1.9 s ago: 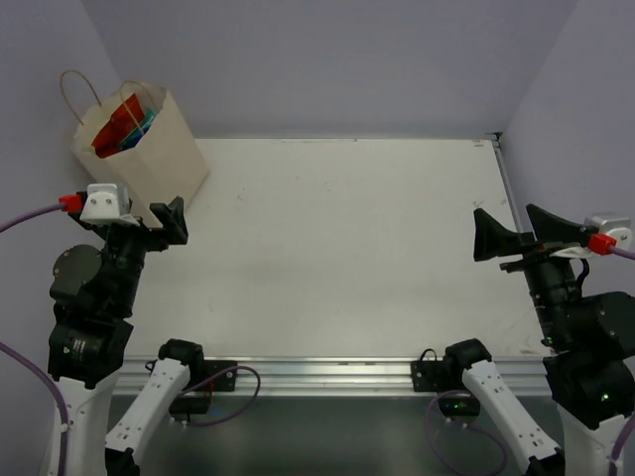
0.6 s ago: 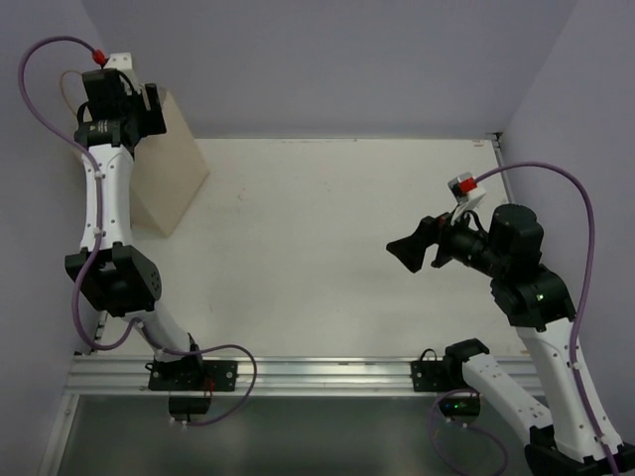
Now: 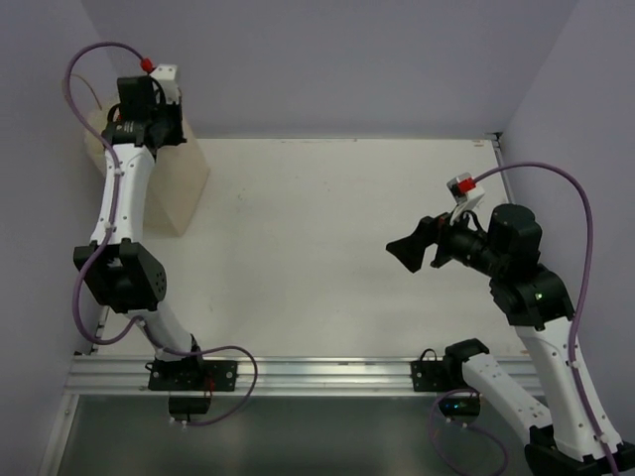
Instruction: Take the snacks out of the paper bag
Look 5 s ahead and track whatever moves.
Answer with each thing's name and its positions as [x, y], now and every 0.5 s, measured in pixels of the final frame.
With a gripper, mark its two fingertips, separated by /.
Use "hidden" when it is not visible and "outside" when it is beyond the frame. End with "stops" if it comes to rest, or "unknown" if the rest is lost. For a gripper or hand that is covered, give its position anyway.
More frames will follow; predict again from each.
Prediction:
paper bag: [154, 159] [255, 194] [305, 212] [308, 213] [308, 213] [304, 212] [294, 210] [288, 209] [295, 214] stops
blue snack bag: hidden [314, 205] [318, 207] [321, 209] [321, 209] [318, 209] [307, 209] [299, 210] [304, 215] stops
teal candy bag: hidden hidden [316, 191] [316, 191] [316, 191] [313, 192] [304, 192] [297, 192] hidden [305, 201] [305, 201]
green snack bag: hidden hidden hidden hidden hidden hidden hidden [287, 228] [295, 236] stops
robot's left gripper: [183, 133]/[183, 133] [288, 163]/[288, 163] [311, 188]/[344, 204] [235, 140]/[275, 158] [248, 160]/[273, 170] [273, 169]/[273, 169] [276, 150]/[276, 150] [276, 178]/[276, 178] [285, 184]/[285, 184] stops
robot's right gripper: [389, 245]/[416, 231] [396, 242]/[424, 226] [401, 243]/[430, 227] [404, 240]/[435, 224] [405, 240]/[436, 223] [399, 234]/[428, 216] [341, 179]/[369, 159] [299, 220]/[330, 213] [297, 200]/[327, 210] [301, 214]/[325, 227] [300, 209]/[321, 223]

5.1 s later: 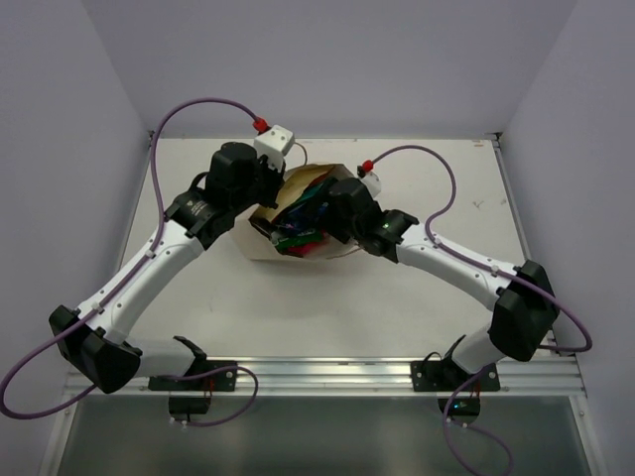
paper bag: [296, 215] [296, 215] [296, 215] [295, 211] [294, 210] [294, 210] [293, 210] [290, 209] [289, 209] [287, 207] [286, 204]
blue snack bag: [305, 216] [305, 216] [308, 214] [338, 185] [388, 141] [372, 172] [380, 205] stops
teal candy bag: [305, 201] [304, 201] [302, 201] [298, 197] [298, 194] [299, 194] [299, 194] [299, 195] [299, 197] [323, 178] [348, 157]
green snack bag: [297, 237] [296, 237] [295, 237] [289, 228] [288, 228] [289, 228] [290, 228] [292, 228] [292, 229] [289, 224] [286, 220]
cream and orange chips bag: [290, 196] [290, 196] [288, 196] [283, 192] [282, 190] [282, 190] [283, 190] [284, 188] [284, 188] [280, 187] [277, 186]
red REAL crisps bag: [304, 236] [304, 236] [304, 235] [307, 226] [307, 223] [307, 223] [307, 223] [306, 223] [304, 225] [303, 219] [302, 213]
robot's left gripper: [282, 182]/[282, 182] [281, 182]/[281, 182] [278, 180]/[278, 180] [268, 175]/[268, 175] [266, 173]/[266, 173] [270, 175]/[270, 175] [270, 174]/[270, 174] [269, 171]/[269, 171] [270, 172]/[270, 172] [271, 174]/[271, 174] [258, 168]/[258, 168]
robot's right gripper: [302, 207]/[323, 222] [297, 202]/[316, 217] [307, 213]/[307, 213] [353, 182]/[353, 182] [394, 125]/[394, 125] [368, 169]/[370, 169] [371, 178]/[397, 186] [300, 196]/[321, 203] [288, 193]/[309, 205] [290, 186]/[291, 187] [323, 166]/[323, 166]

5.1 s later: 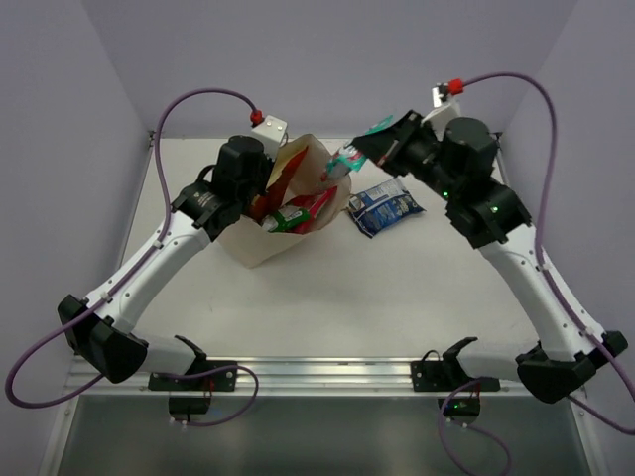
paper bag: [286, 203] [285, 203] [286, 204] [290, 208] [300, 218] [310, 224] [309, 223] [309, 222] [308, 221] [305, 216] [291, 207]
teal candy bag: [355, 151] [422, 131] [417, 166] [419, 186] [419, 186] [419, 186] [419, 186] [419, 186] [419, 186] hidden [419, 186]
green snack bag: [285, 218] [285, 218] [287, 219] [291, 224] [300, 233] [306, 239] [305, 238] [304, 237] [303, 234] [327, 213] [393, 192]
cream and orange chips bag: [276, 185] [276, 185] [278, 186] [286, 188] [302, 194] [312, 202] [312, 201] [312, 199] [310, 199] [303, 196] [288, 190]
red REAL crisps bag: [302, 211] [302, 210] [303, 212] [305, 217] [311, 226] [315, 232] [314, 232] [313, 231] [311, 230] [305, 225] [297, 210]
brown snack bag: hidden hidden hidden hidden [282, 238] [294, 250] [293, 248] [292, 247] [291, 246] hidden hidden
robot's left gripper: [257, 169]/[257, 169] [256, 169]/[256, 169] [265, 173]/[265, 173] [270, 177]/[270, 177] [294, 193]/[294, 193] [299, 202]/[299, 202] [299, 201]/[299, 201] [299, 201]/[299, 201] [298, 201]/[298, 201] [286, 194]/[286, 194] [257, 182]/[257, 182]
robot's right gripper: [357, 141]/[357, 141] [426, 97]/[426, 97] [431, 192]/[443, 209] [368, 162]/[390, 170] [317, 227]/[339, 235] [316, 231]/[338, 242] [305, 233]/[323, 243] [302, 229]/[316, 237] [303, 229]/[306, 231] [321, 203]/[321, 203] [410, 162]/[410, 162]

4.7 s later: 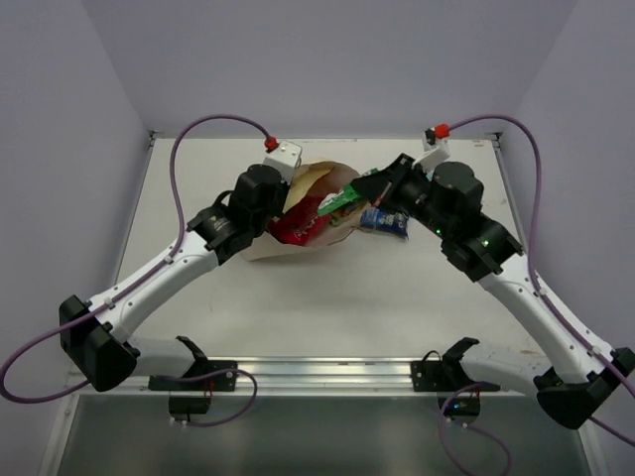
paper bag: [303, 213] [280, 202] [283, 201] [284, 201] [284, 204] [281, 209] [282, 213] [272, 209] [252, 203] [234, 198] [240, 201]
green snack bag: [348, 197] [432, 187] [427, 230] [425, 250] stops
cream and orange chips bag: [298, 194] [279, 186] [279, 189] [279, 191] [278, 194] [277, 200] [284, 201] [369, 143] [394, 106] [329, 133] [323, 179]
red REAL crisps bag: [300, 220] [295, 200] [297, 203] [300, 205] [301, 208] [299, 215] [300, 220] [293, 212] [268, 201] [238, 196] [240, 201]
robot's left gripper: [275, 189]/[275, 189] [250, 180]/[250, 180] [255, 176]/[255, 176] [260, 174]/[260, 174] [261, 175]/[261, 175] [259, 176]/[259, 176] [257, 179]/[257, 179] [243, 177]/[243, 177] [205, 157]/[205, 157] [199, 156]/[199, 156] [215, 174]/[215, 174]
robot's right gripper: [356, 180]/[356, 180] [444, 163]/[444, 163] [438, 237]/[443, 245] [425, 210]/[446, 230] [306, 173]/[334, 183] [281, 193]/[305, 203] [293, 195]/[293, 195] [365, 115]/[365, 115] [390, 64]/[390, 64] [328, 120]/[328, 120] [349, 179]/[362, 189]

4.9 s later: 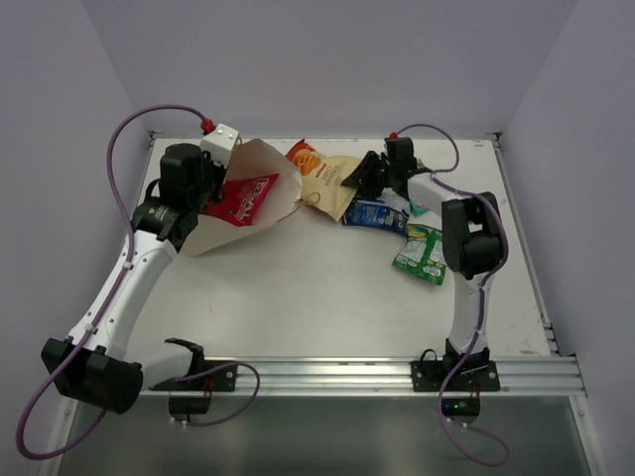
paper bag: [239, 199] [246, 209] [245, 212] [245, 216] [245, 216] [244, 213] [217, 205] [198, 196] [200, 197] [215, 207] [223, 221]
red REAL crisps bag: [239, 199] [245, 211] [244, 215] [245, 215] [253, 213] [298, 201] [339, 199] [315, 231] [302, 264] [312, 276] [312, 276]
brown snack bag: hidden [228, 231] [230, 234] [230, 235] [234, 244] [234, 242] [226, 234] [220, 223] [220, 223] [220, 235] [216, 251]
robot's left gripper: [214, 173]/[214, 173] [223, 181]/[223, 181] [229, 187]/[229, 187] [232, 191]/[232, 191] [229, 198]/[229, 198] [221, 194]/[221, 194] [219, 197]/[219, 197] [202, 178]/[202, 178] [203, 178]/[203, 178] [211, 188]/[211, 188] [215, 204]/[215, 204]
robot's right gripper: [343, 179]/[351, 186] [351, 153]/[376, 165] [260, 206]/[284, 214] [251, 213]/[271, 222] [256, 210]/[256, 210] [279, 173]/[279, 173] [358, 159]/[358, 159] [316, 213]/[316, 213] [332, 264]/[332, 264] [342, 231]/[360, 227] [255, 238]/[270, 216]

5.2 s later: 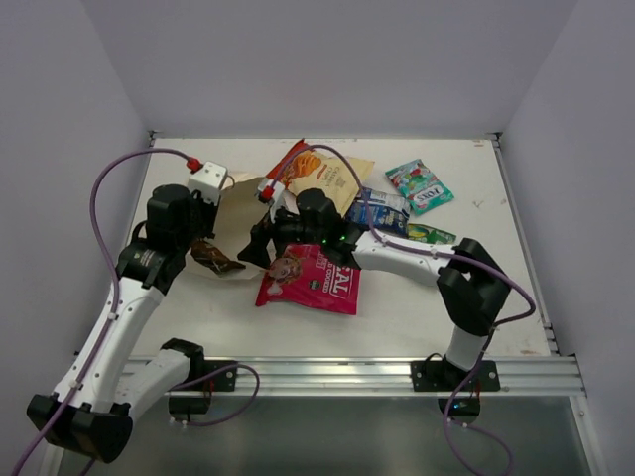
paper bag: [222, 226] [229, 231] [223, 235] [206, 236] [193, 234] [203, 228] [216, 227] [218, 216] [221, 181] [198, 158] [180, 157]
red REAL crisps bag: [312, 276] [312, 276] [312, 276] [312, 276] [312, 276] [312, 276] [311, 276] [310, 283] [307, 299] stops
brown snack bag: [214, 257] [213, 263] [217, 265] [245, 251] [306, 210] [338, 189] [292, 207] [279, 234] [271, 241] stops
robot's left gripper: [211, 209]/[211, 209] [212, 216]/[212, 216] [212, 221]/[212, 221] [203, 225]/[203, 225] [198, 222]/[198, 222] [198, 213]/[198, 213] [183, 216]/[183, 216] [188, 207]/[188, 207] [199, 165]/[199, 165] [163, 136]/[163, 136] [162, 142]/[162, 142]
robot's right gripper: [237, 256]/[250, 232] [210, 273]/[223, 249] [201, 271]/[204, 266] [237, 250]/[237, 250] [315, 204]/[315, 204] [362, 170]/[362, 170] [286, 179]/[286, 179] [299, 243]/[301, 243] [311, 205]/[339, 205] [360, 227]/[391, 220] [376, 234]/[409, 228]

